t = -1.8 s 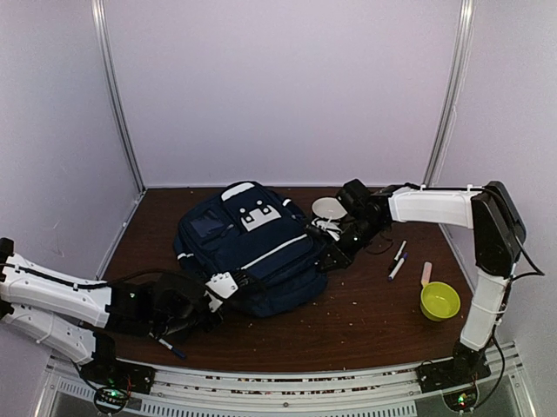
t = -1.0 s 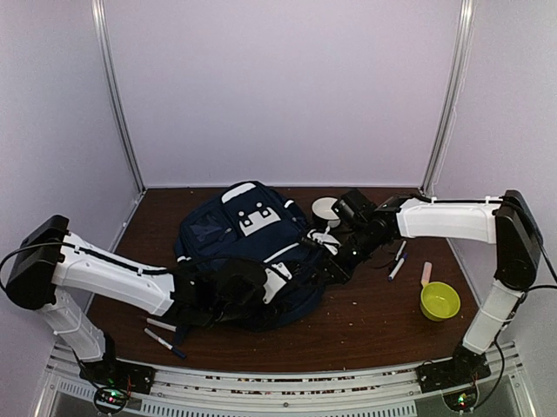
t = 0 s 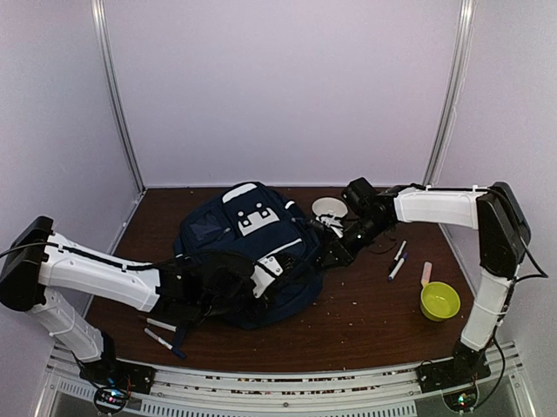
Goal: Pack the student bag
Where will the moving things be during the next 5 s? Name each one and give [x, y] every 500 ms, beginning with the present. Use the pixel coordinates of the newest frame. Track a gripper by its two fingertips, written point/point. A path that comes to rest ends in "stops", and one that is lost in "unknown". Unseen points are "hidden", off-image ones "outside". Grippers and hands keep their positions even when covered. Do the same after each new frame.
robot's left gripper: [277, 288]/[277, 289] [268, 294]/[268, 294] [265, 298]/[265, 298] [266, 300]/[266, 300] [252, 288]/[263, 303] [174, 276]/[193, 280] [164, 287]/[182, 291] [237, 267]/[250, 283] [267, 273]/[275, 287] [265, 267]/[274, 284] [261, 272]/[270, 290]
robot's right gripper: [320, 267]/[320, 266] [328, 260]/[329, 259] [322, 251]/[323, 251] [320, 249]/[321, 249] [330, 233]/[337, 230] [332, 216]/[338, 212] [313, 264]/[315, 254] [337, 252]/[341, 242] [395, 251]/[399, 243] [398, 240]/[402, 230] [404, 248]/[404, 236]

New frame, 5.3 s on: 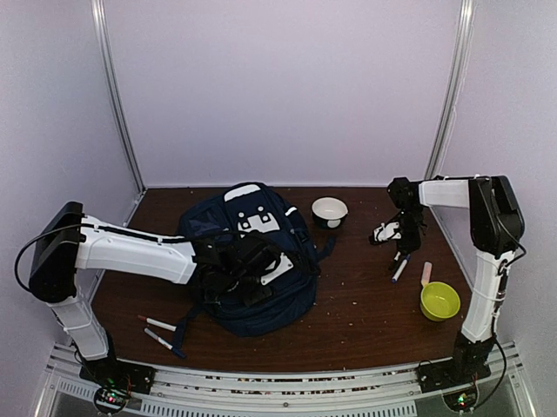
white marker with black cap: [397, 256] [391, 255] [384, 253] [378, 252] [366, 250] [336, 250] hidden hidden hidden hidden hidden
robot's left gripper: [261, 272]/[269, 290] [256, 268]/[265, 285] [251, 266]/[261, 283] [262, 277]/[271, 294] [265, 273]/[265, 274] [254, 249]/[254, 250] [251, 242]/[251, 243] [247, 238]/[248, 238] [244, 239]/[245, 239] [247, 240]/[248, 241] [250, 243]/[250, 243]
robot's right gripper: [405, 254]/[404, 242] [397, 255]/[396, 250] [391, 258]/[391, 257] [384, 257]/[384, 256] [379, 257]/[379, 256] [340, 253]/[340, 250] [292, 251]/[291, 249] [269, 253]/[269, 250] [266, 259]/[263, 247] [314, 267]/[312, 254] [396, 273]/[393, 265]

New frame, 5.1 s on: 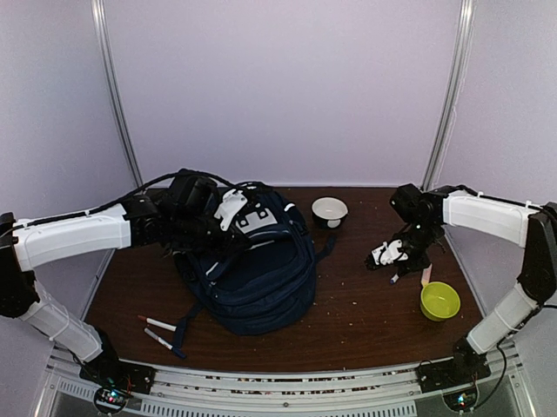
white marker with purple cap: [402, 270] [402, 270] [403, 267] [394, 269] [360, 272] hidden hidden hidden [240, 255] [240, 255] hidden
robot's right gripper: [400, 275]/[397, 266] [405, 274]/[402, 267] [406, 269]/[403, 264] [394, 270]/[393, 267] [359, 273]/[358, 270] [294, 254]/[293, 250] [265, 255]/[264, 251] [256, 250]/[254, 243] [269, 258]/[267, 248] [355, 250]/[357, 240] [434, 257]/[438, 251]

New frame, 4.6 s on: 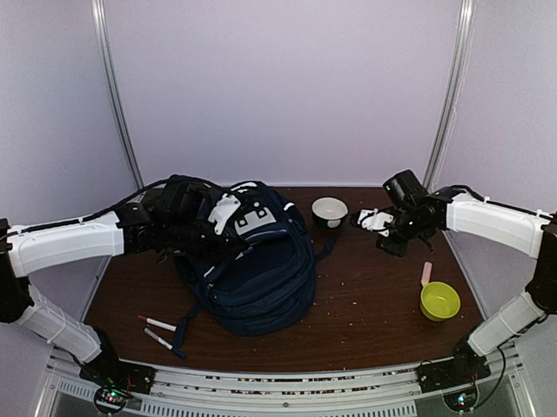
white marker with purple cap: [240, 255] hidden hidden hidden hidden hidden hidden hidden [238, 257] [230, 257] [226, 258]
pink glue bottle: [426, 275] [426, 275] [426, 275] [403, 273] [399, 279] [399, 278] [401, 275] [374, 273] [341, 270] hidden hidden
robot's left gripper: [246, 245]/[246, 245] [248, 247]/[249, 247] [249, 248]/[249, 249] [248, 249]/[249, 249] [243, 250]/[244, 250] [242, 250]/[243, 250] [241, 249]/[242, 249] [241, 249]/[242, 249] [239, 245]/[239, 246] [234, 240]/[234, 241] [229, 238]/[230, 239]
robot's right gripper: [377, 247]/[380, 238] [441, 264]/[445, 259] [442, 278]/[446, 273] [404, 268]/[407, 262] [388, 268]/[391, 259] [401, 274]/[398, 258] [400, 281]/[398, 270] [399, 280]/[399, 274] [338, 276]/[336, 268] [274, 268]/[270, 259] [250, 268]/[246, 260]

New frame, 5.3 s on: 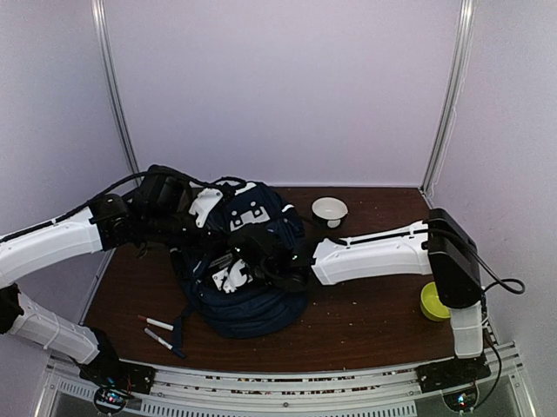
white marker with blue cap: [165, 343] [165, 343] [165, 343] [165, 343] [165, 343] [165, 345] [186, 303] hidden hidden hidden hidden
white marker with red cap: [158, 323] [158, 323] [158, 323] hidden hidden [170, 308] stops
robot's left gripper: [227, 237]/[228, 238] [209, 233]/[225, 242] [140, 285]/[157, 282] [146, 331]/[158, 323] [163, 343]/[172, 336] [170, 345]/[171, 344] [178, 302]/[179, 301] [253, 269]/[255, 270] [268, 295]/[269, 296] [259, 285]/[260, 287] [243, 267]/[244, 269]
robot's right gripper: [246, 263]/[239, 247] [270, 280]/[263, 259] [294, 323]/[287, 303] [290, 325]/[283, 305] [290, 325]/[284, 305] [292, 326]/[285, 306] [292, 321]/[286, 303] [340, 235]/[343, 221] [357, 224]/[363, 211] stops

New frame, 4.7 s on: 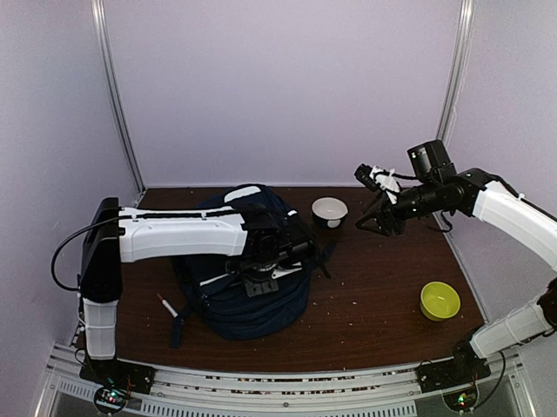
robot's left gripper: [253, 279]/[253, 281] [237, 258]/[238, 260] [232, 249]/[237, 259] [242, 267]/[248, 275] [171, 262]/[184, 265] [160, 296]/[173, 292] [168, 309]/[178, 304] [166, 312]/[175, 306] [165, 311]/[171, 306] stops
robot's right gripper: [357, 225]/[363, 212] [356, 227]/[362, 214] [356, 227]/[362, 214] [356, 228]/[362, 216] [355, 229]/[361, 216] [355, 229]/[361, 216] [355, 231]/[360, 218] [353, 233]/[358, 221] stops

